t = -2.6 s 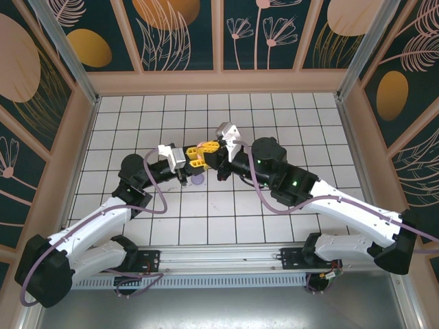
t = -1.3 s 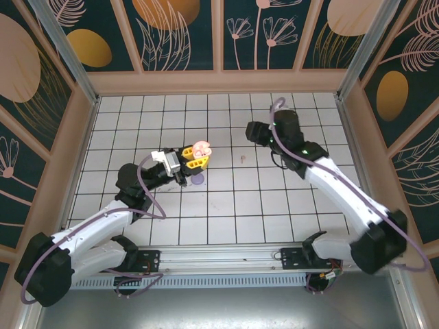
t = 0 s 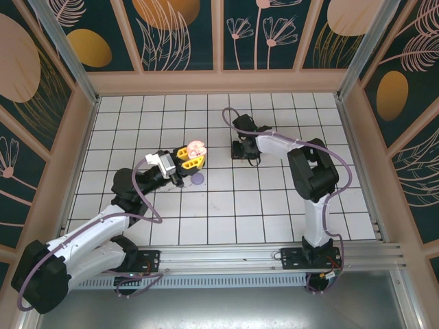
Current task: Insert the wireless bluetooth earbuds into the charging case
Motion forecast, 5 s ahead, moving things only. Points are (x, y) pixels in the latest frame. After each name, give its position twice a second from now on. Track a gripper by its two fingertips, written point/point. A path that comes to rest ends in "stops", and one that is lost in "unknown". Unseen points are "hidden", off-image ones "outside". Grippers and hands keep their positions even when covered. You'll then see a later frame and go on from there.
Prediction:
pink earbud: (243, 159) (243, 159) (243, 159) (242, 156) (240, 145) (231, 128) (209, 136) (205, 140) (203, 143) stops
robot's right gripper: (236, 155)/(245, 155) (238, 155)/(246, 155) (237, 157)/(243, 157) (239, 158)/(242, 158) (241, 146)/(245, 146) (233, 122)/(237, 121) (208, 136)/(212, 134) (205, 141)/(209, 138) (203, 142)/(207, 139) stops

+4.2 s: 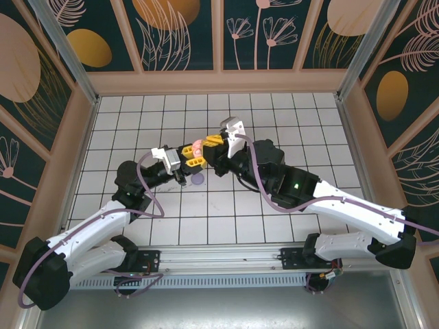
robot's right gripper: (203, 143)/(207, 140) (204, 144)/(208, 141) (205, 146)/(208, 143) (202, 146)/(209, 142) (200, 145)/(214, 140) (201, 135)/(219, 128) (208, 122)/(224, 118) (221, 129)/(224, 128) (215, 134)/(217, 133) (212, 136)/(213, 136) (211, 141)/(212, 141)

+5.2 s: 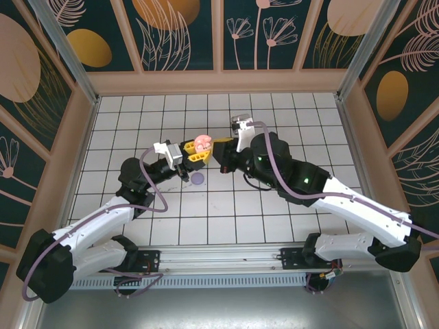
pink charging case: (203, 144) (204, 144) (206, 145) (209, 145) (212, 145) (214, 145) (218, 146) (224, 142) (230, 147) (232, 150) (233, 153)
pink earbud: (200, 147) (201, 147) (203, 147) (206, 146) (209, 146) (211, 146) (215, 147) (221, 143) (228, 147) (230, 150) (231, 153)
pink earbud: (207, 145) (208, 145) (210, 146) (212, 145) (214, 145) (217, 145) (220, 146) (227, 142) (232, 147) (234, 151) (235, 154)
robot's left gripper: (207, 145)/(210, 151) (208, 145)/(210, 151) (210, 146)/(212, 151) (213, 145)/(216, 150) (214, 144)/(216, 149) (218, 145)/(220, 149) (220, 148)/(223, 151) (226, 141)/(228, 143) (234, 146)/(236, 146) (231, 156)/(234, 155) (228, 156)/(242, 150)
robot's right gripper: (213, 143)/(214, 143) (217, 127)/(218, 126) (200, 119)/(201, 119) (226, 137)/(226, 137) (240, 127)/(240, 127) (218, 126)/(218, 126) (219, 133)/(219, 133) (240, 118)/(241, 118) (259, 139)/(263, 140) (260, 142)/(268, 145) (257, 134)/(273, 140)

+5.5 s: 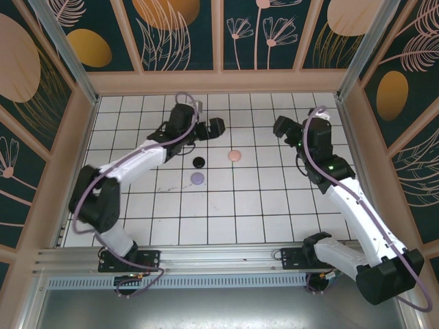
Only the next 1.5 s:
robot's left gripper: (202, 129)/(222, 125) (141, 127)/(169, 130) (119, 157)/(145, 154) (123, 150)/(147, 151)
robot's right gripper: (282, 120)/(306, 131) (310, 148)/(333, 159) (306, 148)/(330, 156) (300, 149)/(323, 154)

